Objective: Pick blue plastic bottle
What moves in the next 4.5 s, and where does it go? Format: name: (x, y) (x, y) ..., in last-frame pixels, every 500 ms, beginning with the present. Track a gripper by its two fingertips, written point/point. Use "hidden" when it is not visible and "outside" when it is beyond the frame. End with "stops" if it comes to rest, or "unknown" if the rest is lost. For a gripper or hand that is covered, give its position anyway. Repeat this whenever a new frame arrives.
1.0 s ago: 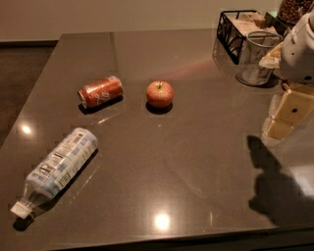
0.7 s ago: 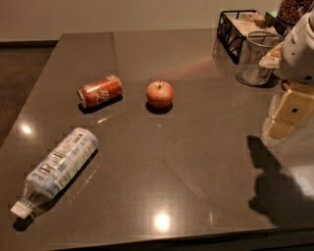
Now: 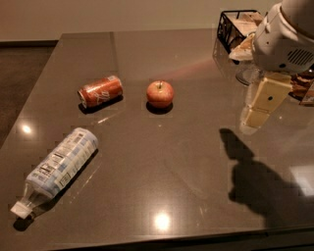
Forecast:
clear plastic bottle with blue label: (57, 170) (57, 170) (57, 170) (57, 170) (57, 170) (57, 170) (57, 172) (59, 170) (65, 157) (73, 135)
robot gripper: (230, 56)/(246, 131) (184, 56)/(209, 129) (132, 64)/(169, 135) (98, 85)/(146, 150) (63, 107)/(122, 165) (40, 126)/(105, 177) (48, 140)/(96, 176) (59, 146)/(89, 168) (66, 132)/(94, 155) (76, 110)/(106, 133)

